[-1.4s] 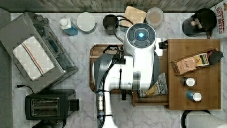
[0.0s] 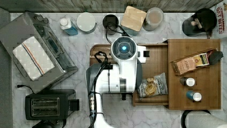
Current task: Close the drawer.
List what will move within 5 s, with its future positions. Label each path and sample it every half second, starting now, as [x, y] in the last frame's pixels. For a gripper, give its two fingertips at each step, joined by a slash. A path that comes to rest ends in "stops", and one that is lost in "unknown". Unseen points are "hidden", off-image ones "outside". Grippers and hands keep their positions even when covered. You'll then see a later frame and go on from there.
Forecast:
wooden drawer with black handle: [150, 74] [150, 74] [150, 74] [150, 74] [150, 74] [150, 74] [150, 74] [157, 74] [168, 74] [178, 74] [184, 74]
gripper: [124, 61]/[122, 58] [119, 63]/[117, 62] [116, 59]/[113, 58] [110, 61]/[107, 60] [110, 69]/[108, 68] [112, 69]/[109, 69] [116, 73]/[114, 73] [124, 73]/[121, 73] [138, 72]/[135, 72] [152, 73]/[149, 73] [155, 72]/[152, 72]

